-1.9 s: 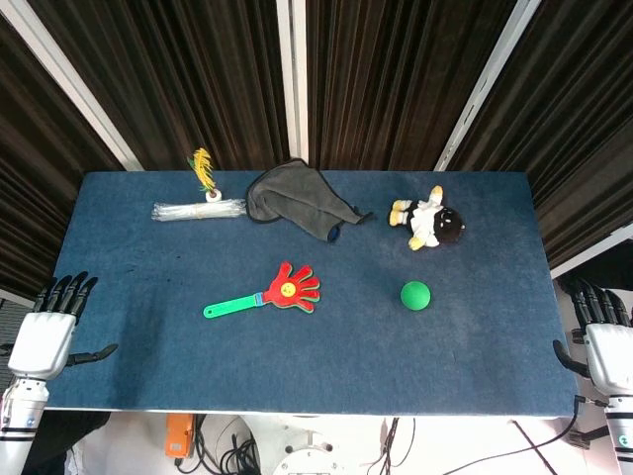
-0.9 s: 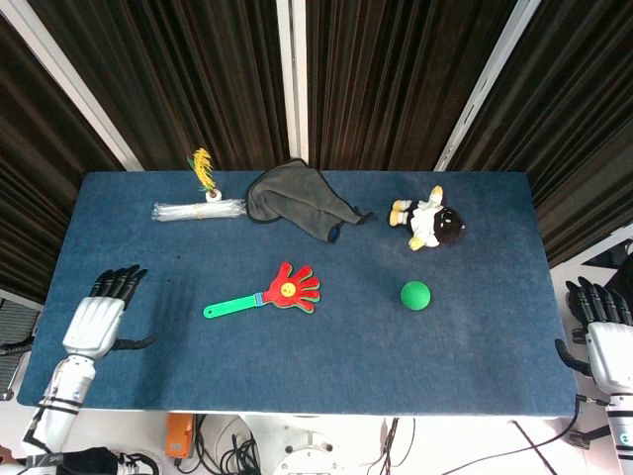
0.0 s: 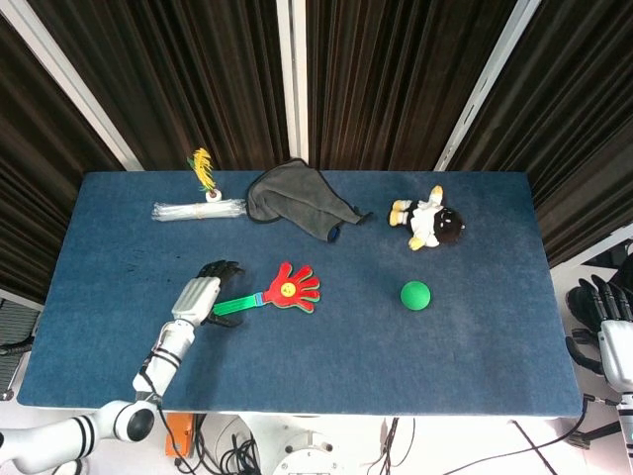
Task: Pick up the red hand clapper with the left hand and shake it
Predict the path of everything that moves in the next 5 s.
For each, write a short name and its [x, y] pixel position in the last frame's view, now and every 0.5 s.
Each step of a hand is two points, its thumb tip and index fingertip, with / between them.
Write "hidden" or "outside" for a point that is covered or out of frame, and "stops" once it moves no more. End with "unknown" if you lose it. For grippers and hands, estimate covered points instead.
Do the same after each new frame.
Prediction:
red hand clapper with green handle: [274, 294] [274, 294] [273, 294] [270, 287] [274, 286] [276, 287] [274, 291] [272, 273] [265, 258] [260, 264] [254, 261]
left robot hand: [241, 323]/[244, 271] [262, 315]/[257, 274] [262, 310]/[260, 275] [248, 297]/[250, 271] [253, 297]/[260, 267] [261, 299]/[269, 270] [259, 300]/[265, 278] [265, 283]/[263, 265] [253, 275]/[253, 255] [245, 278]/[253, 245] [243, 274]/[241, 253]

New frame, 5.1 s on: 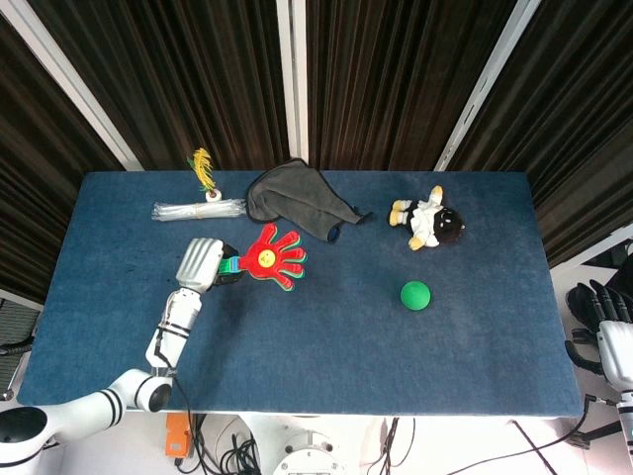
red hand clapper with green handle: [253, 260] [252, 258] [248, 251] [176, 199] [235, 255] [250, 281] [202, 214] [241, 257] [237, 240] [152, 192] [246, 263]
left robot hand: [243, 272]/[238, 255] [246, 274]/[240, 257] [240, 269]/[236, 253] [212, 240]/[208, 225] [226, 268]/[225, 249] [234, 287]/[241, 270] [220, 243]/[213, 231] [229, 270]/[227, 254] [229, 259]/[223, 245] [196, 228]/[190, 211] [232, 276]/[231, 258]

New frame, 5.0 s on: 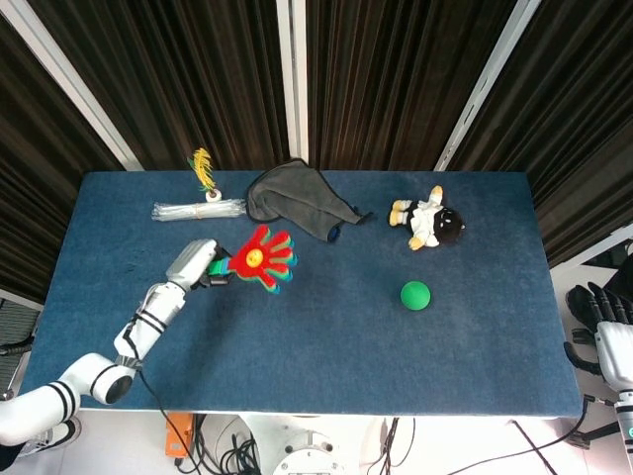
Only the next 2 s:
red hand clapper with green handle: [245, 261] [253, 281] [225, 235] [259, 279] [276, 294]
left robot hand: [232, 275]/[230, 257] [232, 289]/[236, 272] [227, 258]/[215, 246] [238, 292]/[240, 275] [254, 293]/[263, 237]

